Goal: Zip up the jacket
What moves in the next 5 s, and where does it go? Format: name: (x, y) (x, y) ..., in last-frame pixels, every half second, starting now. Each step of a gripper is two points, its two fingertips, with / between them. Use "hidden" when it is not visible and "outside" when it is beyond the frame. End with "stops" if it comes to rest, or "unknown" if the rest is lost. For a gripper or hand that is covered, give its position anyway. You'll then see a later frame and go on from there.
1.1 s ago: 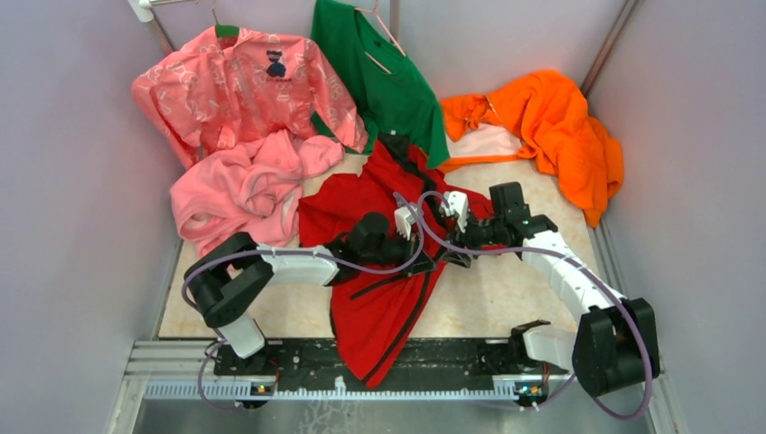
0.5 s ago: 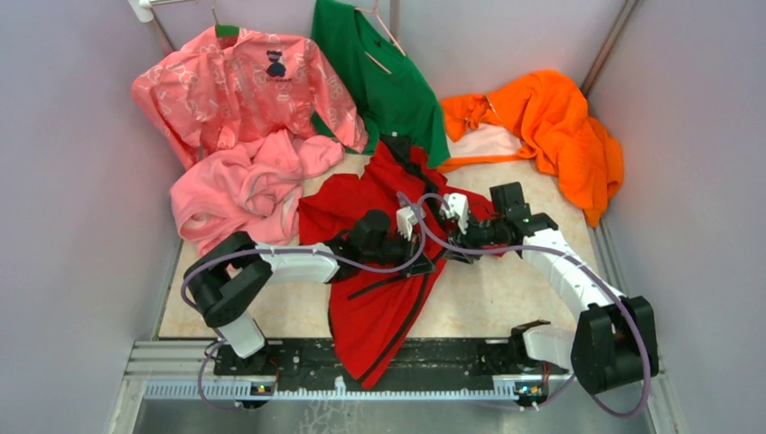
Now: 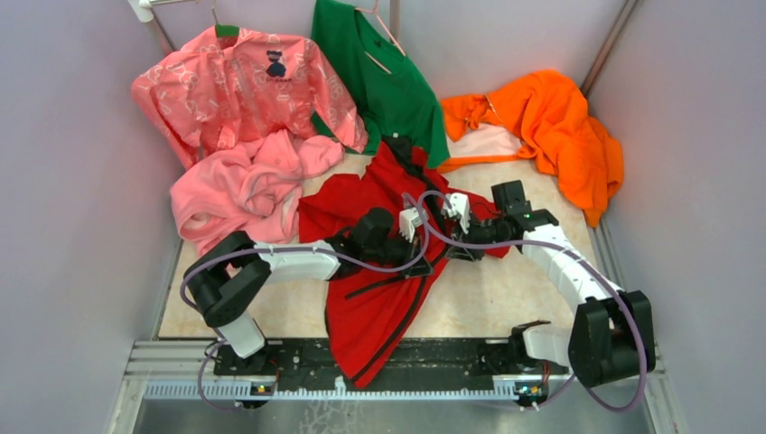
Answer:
red jacket with black zipper: (385, 249) (385, 249) (385, 249) (385, 249) (385, 249) (385, 249) (385, 249) (379, 252) (371, 254) stops
robot's left gripper: (433, 271)/(433, 271) (431, 274)/(431, 274) (432, 275)/(432, 275) (430, 275)/(430, 275) (430, 276)/(430, 276) (430, 276)/(430, 276) (431, 276)/(431, 276) (417, 285)/(417, 285) (398, 291)/(398, 291) (385, 293)/(385, 293) (372, 300)/(372, 300)
robot's right gripper: (445, 253)/(446, 250) (447, 256)/(449, 248) (449, 253)/(449, 252) (448, 257)/(449, 252) (447, 258)/(449, 253) (449, 256)/(449, 256) (456, 244)/(456, 244) (452, 231)/(452, 231) (445, 217)/(445, 217) (428, 199)/(428, 199) (420, 173)/(420, 173)

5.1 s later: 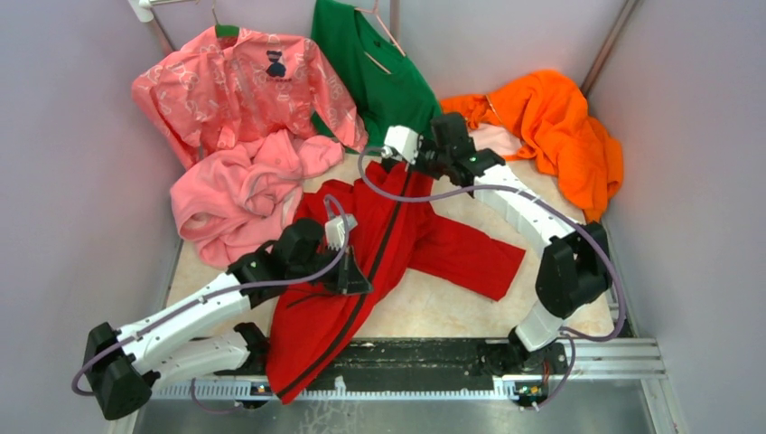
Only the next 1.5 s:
red jacket with black zipper: (371, 259) (387, 244) (402, 230) (412, 221)
robot's left gripper: (372, 290)/(372, 290) (394, 218)/(394, 218) (405, 234)/(415, 236) (343, 172)/(368, 188)
robot's right gripper: (420, 159)/(420, 159) (448, 71)/(448, 71) (451, 104)/(467, 83) (503, 125)/(543, 108)

